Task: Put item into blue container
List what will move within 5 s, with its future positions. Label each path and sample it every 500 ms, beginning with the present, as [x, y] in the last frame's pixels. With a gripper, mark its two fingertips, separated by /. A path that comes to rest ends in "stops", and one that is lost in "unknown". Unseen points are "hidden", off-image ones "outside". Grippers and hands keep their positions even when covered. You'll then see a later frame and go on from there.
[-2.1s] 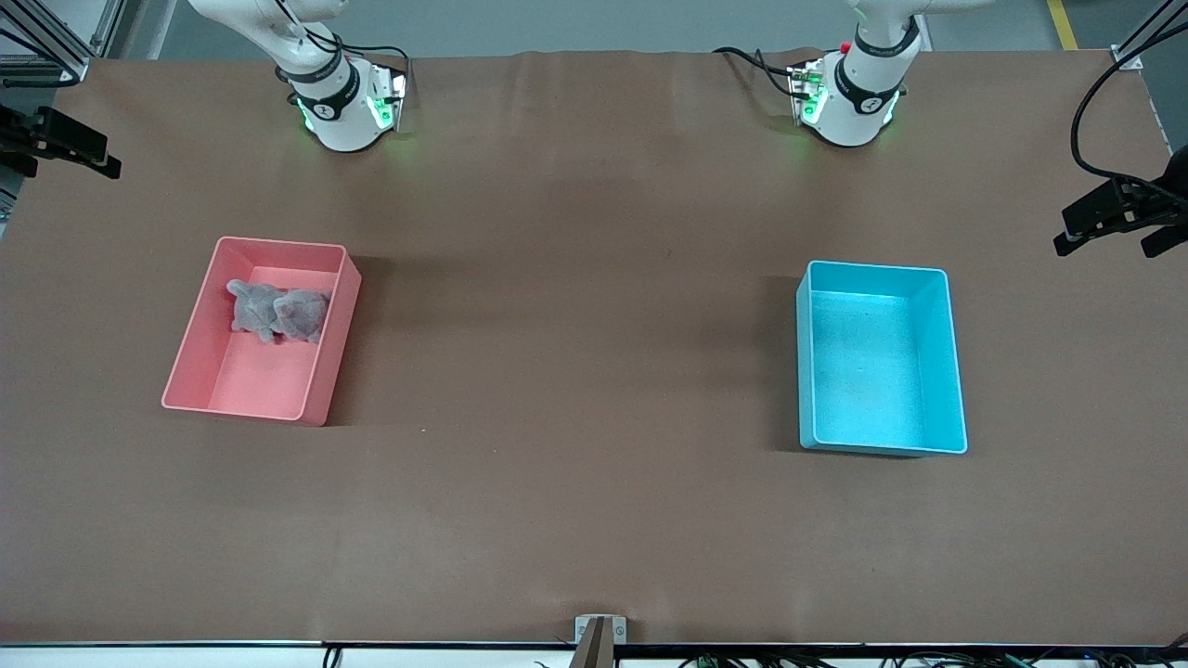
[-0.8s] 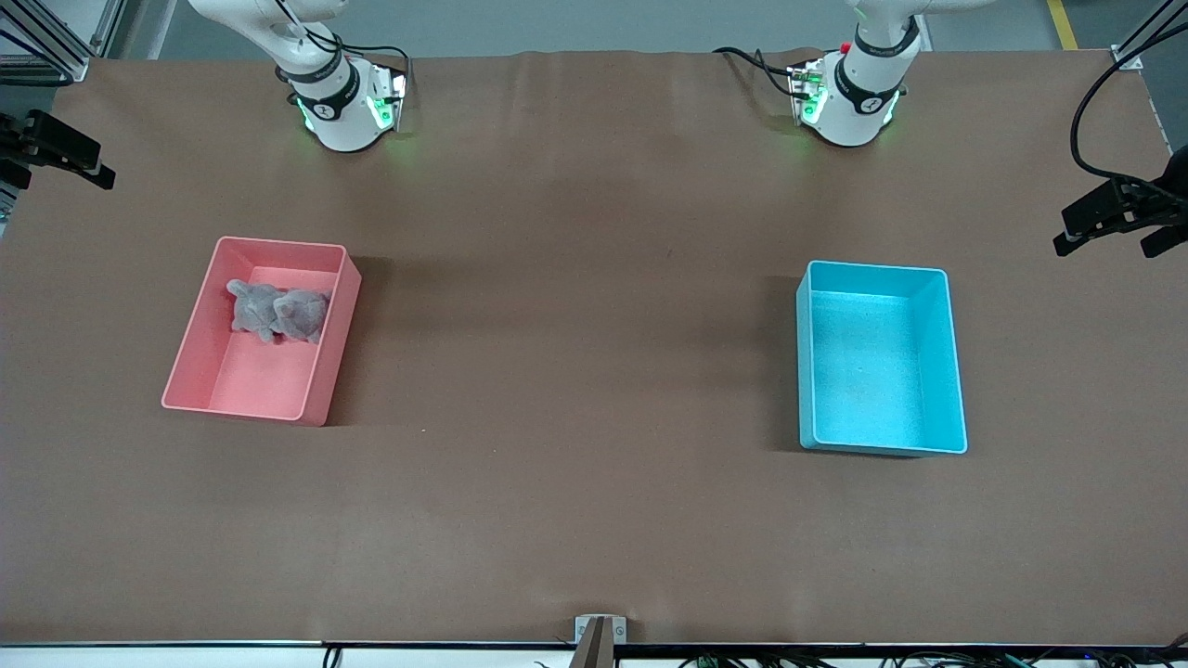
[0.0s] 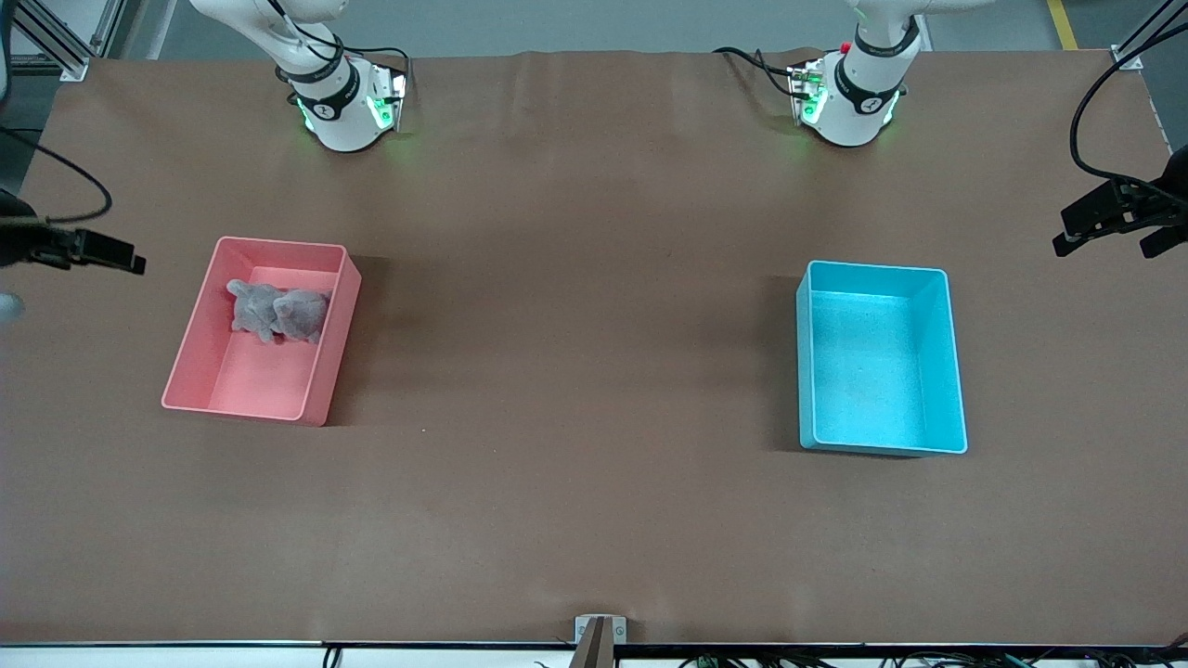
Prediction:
light gray plush toy: [299, 314] [299, 314] [299, 314] [299, 314] [299, 314] [299, 315] [297, 314] [293, 312] [288, 310] [392, 320] [496, 327]
robot's right gripper: [73, 262]/[140, 266] [123, 317]/[181, 325] [194, 320]/[241, 333] [242, 312]/[285, 327] [264, 304]/[304, 321] [280, 300]/[318, 316] [297, 301]/[314, 309] [290, 298]/[299, 302] [263, 298]/[271, 304] [379, 307]/[386, 315] [500, 314]/[507, 321]

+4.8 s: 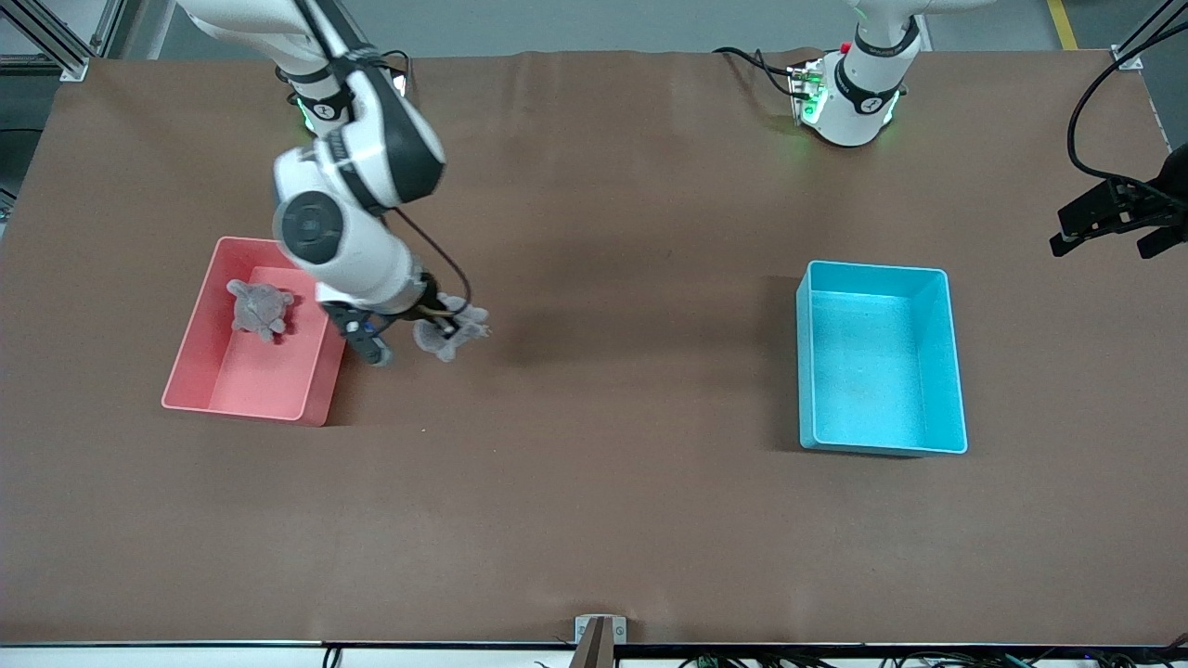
light gray plush toy: [451, 328] [543, 325] [580, 317] [586, 322] [585, 316] [585, 315] stops
robot's left gripper: [1057, 250]/[1138, 251] [1052, 252]/[1133, 254] [1027, 262]/[1105, 265] [995, 273]/[1071, 279] [933, 276]/[1004, 287] [743, 329]/[804, 336] [615, 339]/[669, 339] [585, 347]/[630, 332] [571, 346]/[611, 325] [561, 336]/[600, 314] [565, 319]/[600, 301]
robot's right gripper: [443, 313]/[450, 321] [542, 311]/[548, 318] [579, 304]/[584, 311] [576, 299]/[593, 321] [508, 297]/[546, 333] [359, 309]/[408, 333] [280, 306]/[331, 319] [221, 309]/[271, 315] [204, 307]/[251, 310] [218, 303]/[263, 310] [241, 301]/[285, 309]

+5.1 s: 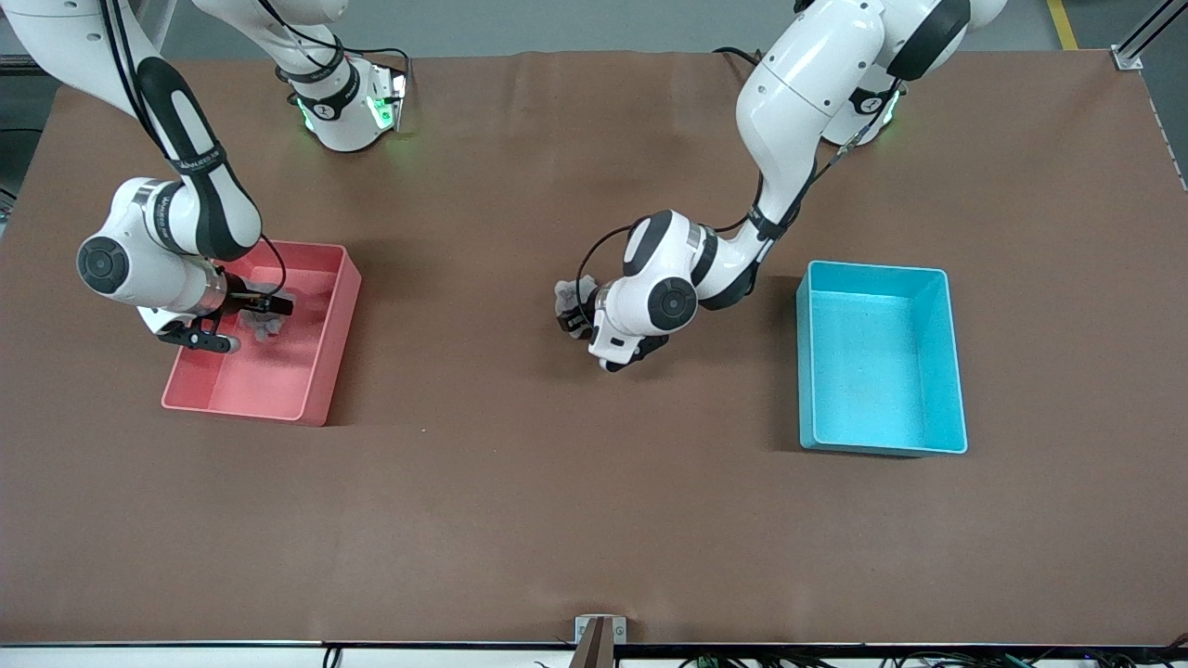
light gray plush toy: [581, 306] [590, 304] [682, 303] [780, 303] [858, 333] [889, 354] [898, 366] [900, 373] [899, 378] [904, 389] [906, 393]
gray plush toy: [260, 310] [265, 310] [258, 308] [249, 306] [352, 300] [467, 314] [552, 320] [573, 333] [575, 349] [574, 360] [574, 362]
robot's left gripper: [565, 317]/[597, 300] [583, 312]/[595, 307] [675, 300]/[691, 298] [781, 315]/[796, 315] [857, 345]/[872, 346] [881, 354]/[895, 356] [887, 366]/[900, 368] [891, 370]/[904, 372] [883, 371]/[906, 374] [866, 375]/[920, 382] [827, 365]/[885, 367]
robot's right gripper: [243, 300]/[287, 309] [256, 299]/[292, 306] [267, 302]/[280, 305] [255, 300]/[268, 304] [353, 293]/[366, 299] [475, 307]/[486, 315] [559, 311]/[569, 318] [577, 326]/[586, 334] [572, 331]/[598, 352] [533, 323]/[576, 351] [409, 332]/[463, 348]

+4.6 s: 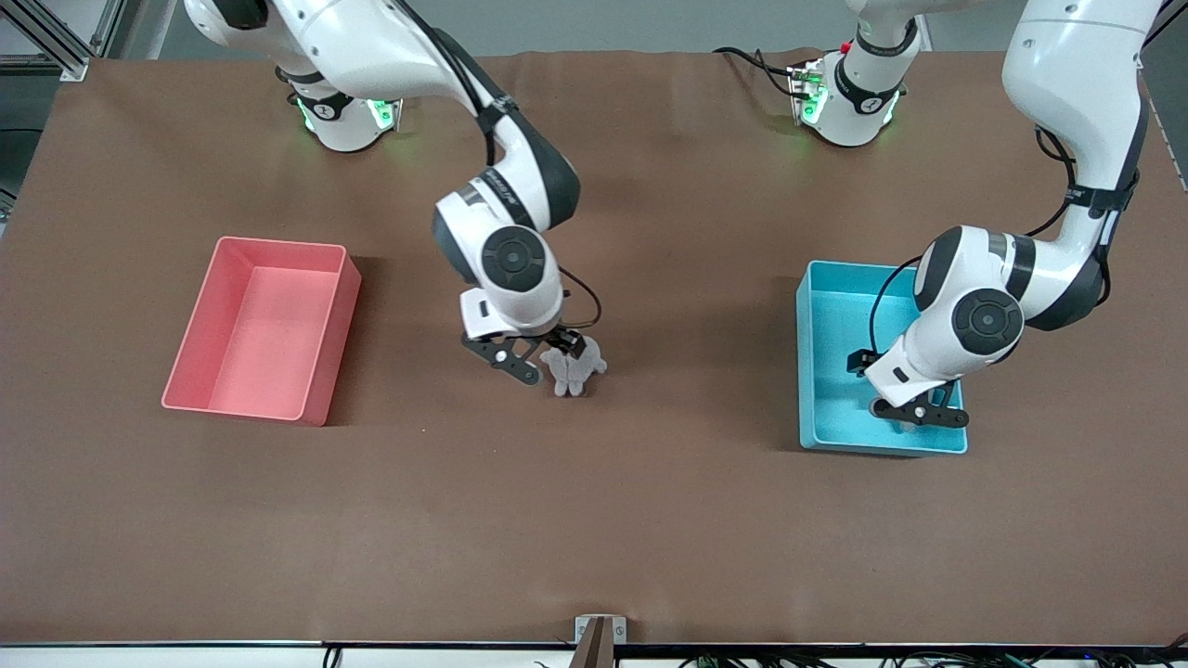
gray plush toy: [574, 362] [574, 362] [574, 362] [574, 362] [574, 362] [574, 362] [574, 373] [599, 380] [673, 368] [782, 348] [851, 352]
robot's left gripper: [862, 372]/[917, 379] [807, 362]/[866, 363] [671, 332]/[729, 331] [591, 329]/[645, 337] [557, 346]/[607, 354] [549, 347]/[597, 354] [560, 364]/[588, 368] [588, 383]/[600, 385] [673, 347]/[686, 348] [791, 330]/[804, 332] [863, 339]/[874, 343]
robot's right gripper: [518, 322]/[563, 348] [372, 332]/[428, 344] [207, 327]/[266, 333] [126, 306]/[189, 311] [102, 303]/[166, 308] [96, 286]/[162, 291] [110, 288]/[173, 292] [118, 291]/[182, 293] [108, 286]/[172, 289] [85, 255]/[152, 257] [60, 231]/[131, 232]

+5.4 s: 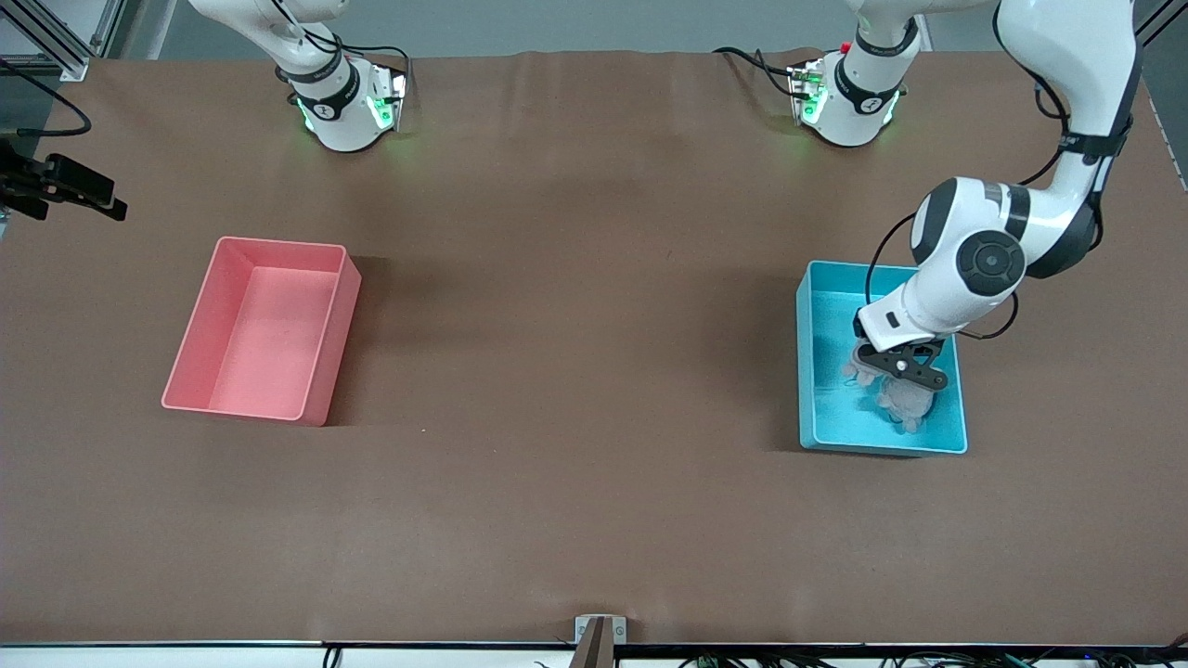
gray plush toy: [869, 362] [868, 373] [867, 384] [860, 391] [854, 397] [847, 404] stops
robot's left gripper: [873, 346]/[884, 350] [858, 355]/[869, 359] [860, 366]/[893, 377] [890, 329]/[952, 341] [933, 282]/[1004, 289] [1016, 225]/[1097, 225] [1042, 229]/[1127, 231] [1038, 252]/[1121, 254] stops
robot's right gripper: [48, 212]/[121, 212] [38, 183]/[113, 183] [45, 173]/[119, 173] [40, 166]/[115, 165] [29, 168]/[106, 168] [11, 160]/[91, 159] outside/[78, 155] outside/[75, 155] [5, 154]/[86, 154] stops

